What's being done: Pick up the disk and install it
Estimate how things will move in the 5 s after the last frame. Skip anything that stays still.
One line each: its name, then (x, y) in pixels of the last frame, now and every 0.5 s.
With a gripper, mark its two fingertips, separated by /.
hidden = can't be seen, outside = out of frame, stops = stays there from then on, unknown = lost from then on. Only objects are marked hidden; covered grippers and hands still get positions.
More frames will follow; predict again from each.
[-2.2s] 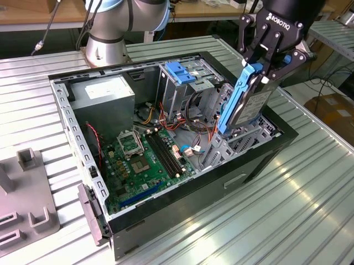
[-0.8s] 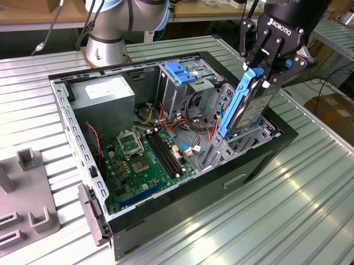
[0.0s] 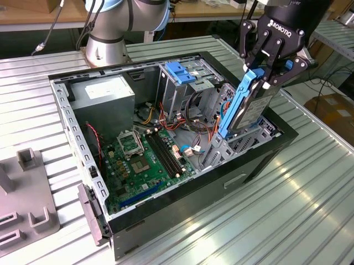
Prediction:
hard disk in blue caddy: (252, 101) (252, 102) (252, 102) (251, 103) (251, 104) (250, 105) (250, 106) (249, 107) (248, 109) (247, 111) (246, 112)
gripper: (247, 85)/(257, 94) (247, 86)/(257, 95) (246, 86)/(256, 96) (246, 87)/(256, 96) (246, 88)/(256, 97) (245, 89)/(255, 98) (245, 90)/(255, 99) (244, 91)/(254, 100) (243, 93)/(253, 102) (242, 95)/(252, 104) (241, 97)/(251, 106)

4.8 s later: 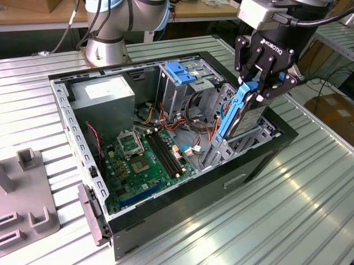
hard disk in blue caddy: (247, 112) (246, 113) (245, 115) (244, 117) (243, 119) (242, 121) (241, 122) (240, 124) (239, 126) (238, 127) (237, 129)
gripper: (242, 96)/(251, 105) (240, 98)/(250, 108) (239, 100)/(248, 109) (238, 102)/(247, 111) (237, 104)/(246, 113) (236, 105)/(245, 114) (235, 107)/(244, 116) (234, 109)/(243, 118) (233, 111)/(242, 120) (232, 113)/(240, 122) (231, 115)/(240, 124)

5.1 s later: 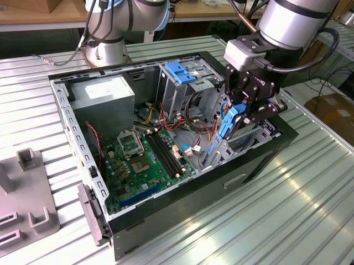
hard disk in blue caddy: (237, 129) (235, 133) (232, 138) (228, 145) stops
gripper: (231, 115)/(239, 124) (229, 119)/(237, 128) (228, 120)/(236, 130) (227, 119)/(237, 131) (229, 122)/(234, 128) (232, 125)/(232, 125) (232, 125)/(232, 125) (232, 125)/(232, 125) (232, 125)/(232, 125) (233, 125)/(233, 126) (236, 125)/(236, 125)

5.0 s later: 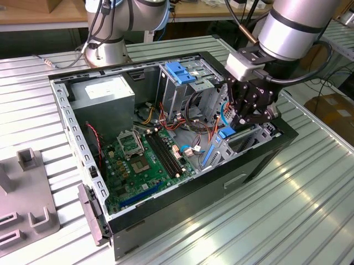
gripper: (236, 125)/(236, 125) (238, 124)/(238, 124) (238, 124)/(238, 124) (243, 121)/(243, 121) (248, 118)/(248, 118) (251, 115)/(251, 115) (252, 114)/(252, 114) (253, 113)/(253, 113) (254, 110)/(254, 110) (254, 106)/(254, 106) (254, 102)/(254, 102)

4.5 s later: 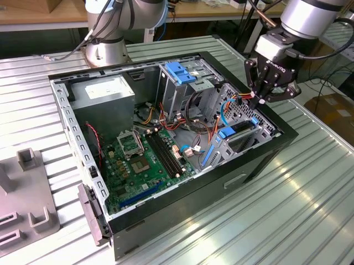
gripper: (254, 106)/(254, 106) (254, 102)/(254, 102) (254, 100)/(254, 100) (254, 98)/(254, 98) (252, 96)/(254, 98) (250, 93)/(257, 98) (250, 93)/(258, 97) (251, 92)/(259, 97) (252, 93)/(260, 97) stops

